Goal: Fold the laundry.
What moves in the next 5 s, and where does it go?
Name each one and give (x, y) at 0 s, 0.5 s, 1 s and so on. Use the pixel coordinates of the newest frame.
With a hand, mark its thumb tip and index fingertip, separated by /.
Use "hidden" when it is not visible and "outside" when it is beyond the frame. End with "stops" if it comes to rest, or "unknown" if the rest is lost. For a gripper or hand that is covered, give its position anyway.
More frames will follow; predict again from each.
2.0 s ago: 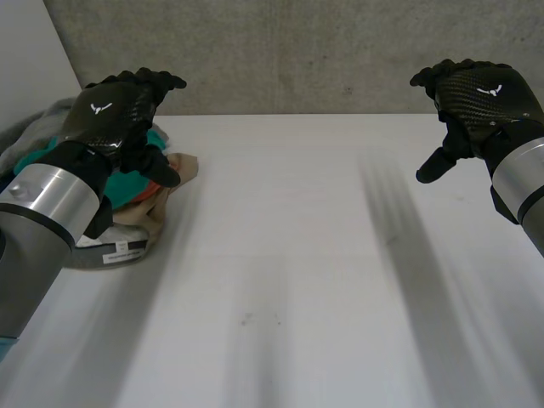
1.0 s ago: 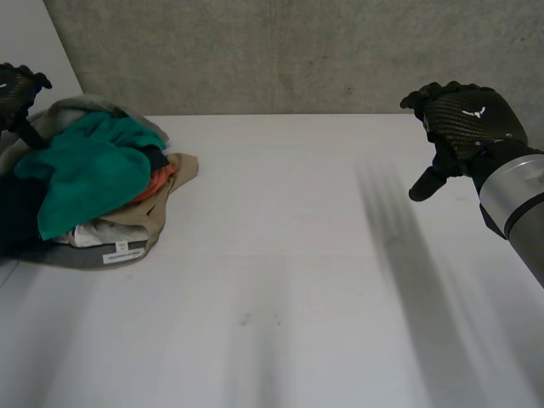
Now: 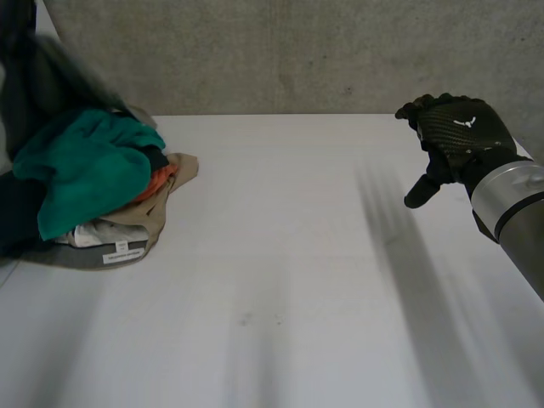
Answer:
grey towel: (53, 98) (268, 212) (285, 248) (285, 248) (311, 218) (319, 240) (316, 259) (317, 259) (320, 258) (334, 217) (337, 146)
left robot hand: (21, 55)/(30, 36) (358, 211)/(409, 122) (221, 207)/(253, 139) (170, 238)/(194, 206) (173, 177)/(185, 146) (199, 200)/(208, 174) (196, 246)/(213, 206) (182, 261)/(197, 230) (194, 236)/(204, 221) (199, 171)/(208, 151) (193, 122)/(205, 100)
right robot hand: (409, 202)/(397, 116) (422, 180)/(414, 88) (443, 250)/(405, 173) (382, 287)/(366, 242) (446, 198)/(424, 154) (451, 196)/(429, 163) (440, 241)/(419, 215) (441, 249)/(420, 220) (441, 251)/(419, 221) (475, 164)/(457, 142) (488, 121)/(474, 98)

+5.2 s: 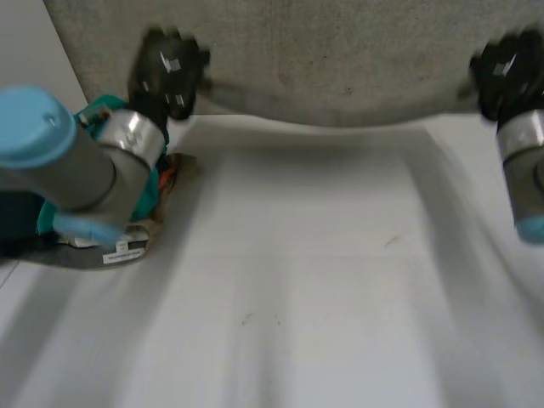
grey towel: (336, 109) (341, 217) (344, 278) (344, 266) (344, 255) (343, 209) (340, 139) (339, 94) (347, 217) (357, 238) (365, 230)
left robot hand: (189, 106)/(202, 85) (172, 262)/(199, 229) (164, 342)/(198, 305) (171, 310)/(201, 276) (178, 278)/(203, 248) (187, 201)/(205, 172) (198, 94)/(208, 64) (192, 98)/(204, 75) (210, 285)/(241, 256) (232, 259)/(255, 237) (248, 197)/(261, 179)
right robot hand: (489, 115)/(476, 89) (523, 253)/(509, 211) (542, 325)/(531, 277) (542, 300)/(536, 259) (542, 274)/(542, 241) (538, 198)/(534, 169) (529, 90)/(517, 62) (503, 119)/(490, 95) (536, 252)/(531, 228) (519, 239)/(511, 217) (494, 198)/(481, 174)

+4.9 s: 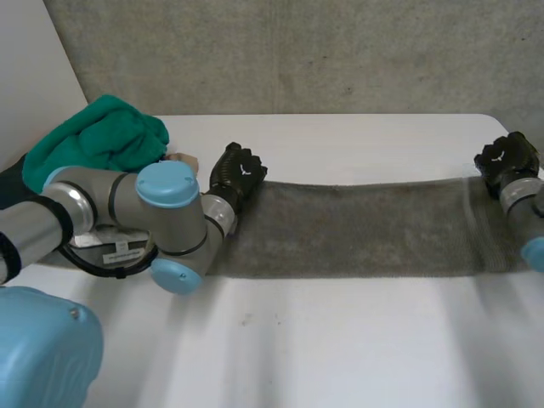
grey towel: (366, 229) (364, 232) (363, 234) (361, 236) (361, 236) (361, 236) (377, 241) (338, 240) (341, 241) (335, 242) (330, 242)
left robot hand: (251, 194)/(262, 178) (238, 211)/(258, 181) (226, 229)/(253, 183) (213, 247)/(249, 185) (203, 226)/(232, 161) (192, 206)/(216, 136) (183, 197)/(206, 118) (220, 205)/(247, 125) (288, 235)/(320, 164) (267, 242)/(288, 189) (269, 236)/(290, 177)
right robot hand: (494, 194)/(481, 173) (496, 215)/(479, 181) (497, 237)/(476, 189) (499, 258)/(473, 197) (518, 255)/(495, 206) (536, 251)/(518, 215) outside (333, 252)/(310, 207) (413, 264)/(385, 199) (425, 284)/(398, 227) (419, 286)/(393, 233)

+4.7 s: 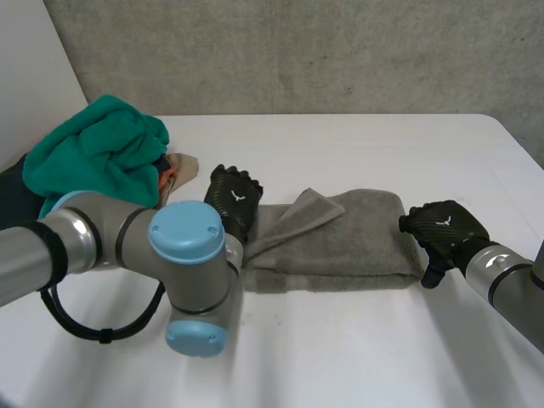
grey towel: (332, 242) (330, 242) (332, 243) (328, 243) (318, 241) (298, 233) (288, 247) (286, 247) (286, 247) (293, 242) (360, 204)
left robot hand: (245, 238)/(259, 191) (286, 235)/(310, 168) (262, 223)/(282, 155) (243, 221)/(260, 151) (228, 226)/(242, 153) (202, 228)/(212, 153) (246, 203)/(254, 122) (246, 283)/(260, 219) (260, 262)/(292, 190) (271, 244)/(317, 167) (270, 242)/(316, 165)
right robot hand: (428, 284)/(402, 227) (413, 287)/(388, 237) (423, 279)/(397, 238) (403, 267)/(379, 232) (363, 253)/(341, 221) (264, 265)/(249, 235) (346, 229)/(324, 150) (320, 286)/(298, 226) (316, 291)/(298, 228) (323, 282)/(310, 222) (399, 211)/(391, 181)

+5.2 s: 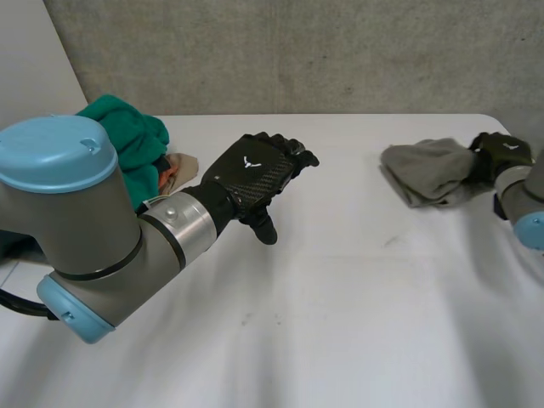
grey towel: (437, 173) (502, 173) stops
green towel: (98, 165) (98, 165) (98, 165) (100, 168) (207, 214) (361, 275) (358, 268) (351, 255) (343, 242) (339, 241) (336, 242)
left robot hand: (270, 241)/(317, 163) (268, 248)/(311, 174) (256, 222)/(295, 142) (115, 138)/(122, 79) (207, 199)/(229, 145) (299, 270)/(334, 191) (232, 255)/(253, 193) (228, 216)/(245, 170) (224, 178)/(237, 147) (213, 177)/(226, 150) (201, 185)/(214, 159)
right robot hand: (474, 178)/(472, 151) (541, 187)/(542, 163) outside (497, 200)/(483, 127) (437, 223)/(417, 142) (448, 238)/(419, 161) (440, 271)/(391, 201) (438, 283)/(388, 213) (436, 294)/(385, 225) (445, 289)/(400, 234) (455, 279)/(420, 241)

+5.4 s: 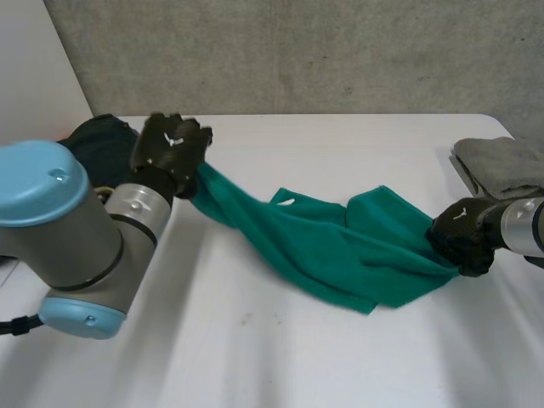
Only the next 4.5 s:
green towel: (333, 243) (338, 245) (347, 233) (332, 87) (325, 198) (322, 200) (329, 221) (336, 229) (336, 199) (336, 169)
left robot hand: (190, 192)/(204, 166) (194, 203)/(206, 178) (199, 184)/(209, 165) (163, 59)/(174, 30) (189, 258)/(212, 217) (181, 259)/(195, 222) (153, 287)/(173, 250) (140, 297)/(167, 261) (165, 255)/(187, 222) (191, 212)/(207, 184)
right robot hand: (464, 271)/(435, 247) (460, 265)/(426, 226) (456, 187)/(437, 167) (518, 64)/(507, 32) (472, 247)/(462, 226) (480, 242)/(469, 222) (513, 264)/(498, 241) (535, 274)/(517, 248) (514, 236)/(498, 212) (492, 198)/(480, 177)

